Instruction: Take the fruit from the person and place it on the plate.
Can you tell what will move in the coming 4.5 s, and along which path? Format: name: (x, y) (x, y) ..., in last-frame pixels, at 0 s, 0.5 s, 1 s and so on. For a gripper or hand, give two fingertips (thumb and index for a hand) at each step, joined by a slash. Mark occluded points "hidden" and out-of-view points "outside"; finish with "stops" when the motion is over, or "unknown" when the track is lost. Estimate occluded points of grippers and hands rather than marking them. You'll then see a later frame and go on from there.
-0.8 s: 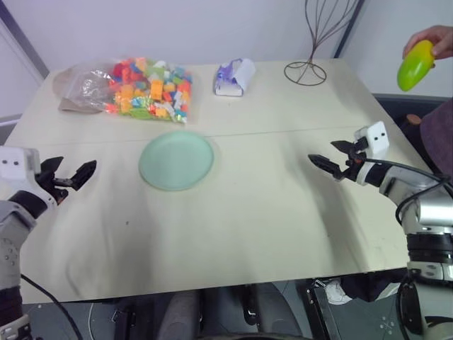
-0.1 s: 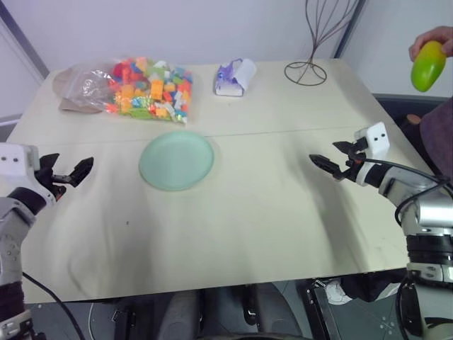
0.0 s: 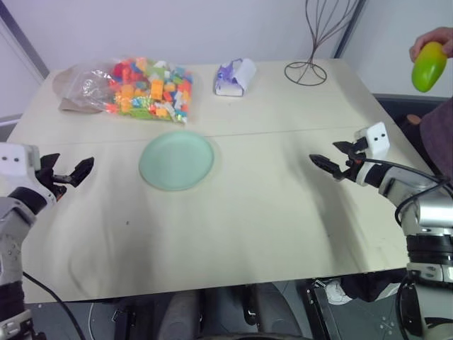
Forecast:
yellow-green mango: (429, 67) (425, 64) (246, 77) (160, 89) (154, 89) (153, 89) (149, 96) (158, 126) (171, 150) (176, 154)
left gripper: (60, 154)/(94, 157) (59, 152)/(93, 157) (59, 151)/(93, 156) (61, 150)/(95, 155) (101, 114)/(129, 126) (140, 90)/(165, 106) (148, 93)/(173, 107) (160, 123)/(178, 136) (170, 135)/(184, 153) (160, 121)/(177, 142)
right gripper: (331, 142)/(309, 155) (331, 142)/(309, 155) (333, 144)/(310, 156) (320, 144)/(300, 155) (299, 145)/(282, 158) (295, 149)/(277, 162) (298, 150)/(279, 163) (296, 151)/(277, 164) (296, 153)/(276, 166) (299, 151)/(278, 163)
human hand: (444, 52)/(413, 60) (440, 50)/(410, 58) (260, 68)/(231, 58) (172, 84)/(142, 71) (164, 87)/(133, 79) (162, 87)/(133, 77) (156, 82)/(129, 70) (298, 103)/(284, 94) outside outside

